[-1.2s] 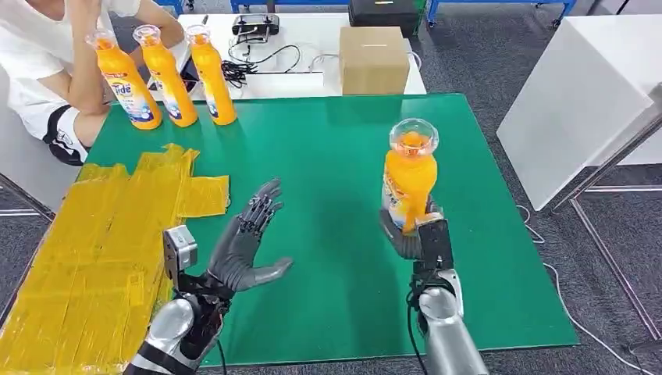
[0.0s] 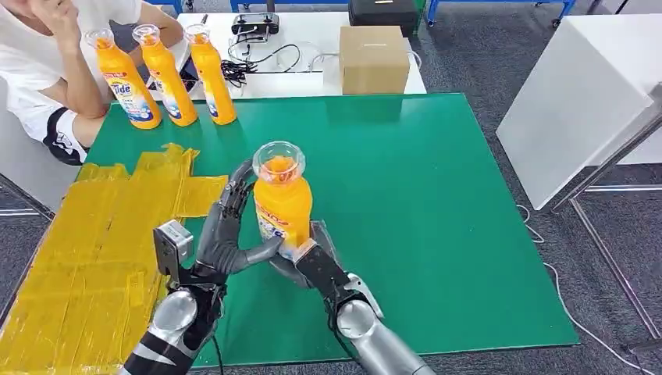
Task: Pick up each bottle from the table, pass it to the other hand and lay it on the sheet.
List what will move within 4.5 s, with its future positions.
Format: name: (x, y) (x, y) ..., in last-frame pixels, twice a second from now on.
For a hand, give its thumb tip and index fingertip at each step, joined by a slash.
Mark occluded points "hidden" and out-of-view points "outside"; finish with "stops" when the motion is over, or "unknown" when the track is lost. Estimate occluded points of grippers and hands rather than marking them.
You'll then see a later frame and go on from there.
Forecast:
orange detergent bottle: (281, 203) (274, 206) (271, 212) (271, 213) (267, 213) (263, 213) (159, 217) (140, 227) (151, 222) (159, 218)
left robot hand: (281, 239)/(252, 160) (287, 241)/(252, 178) (295, 244)/(256, 198) (296, 242)/(259, 198) (291, 238)/(261, 191) (286, 234)/(263, 183) (188, 223)/(184, 184) (169, 229)/(169, 196) (175, 231)/(183, 197) (184, 235)/(190, 187)
right robot hand: (268, 252)/(304, 219) (268, 254)/(297, 216) (270, 258)/(294, 215) (272, 263)/(296, 214) (271, 275)/(296, 214) (271, 288)/(296, 213) (358, 271)/(388, 195) (369, 266)/(412, 189) (364, 265)/(413, 189) (363, 269)/(412, 195)
person's hand: (56, 2)/(66, 0) (60, 4)/(71, 0) (65, 5)/(77, 1) (69, 6)/(82, 3) (74, 9)/(87, 6) (79, 12)/(93, 8) (83, 19)/(98, 18) (81, 23)/(96, 22) (75, 23)/(90, 21) (76, 19)/(91, 17)

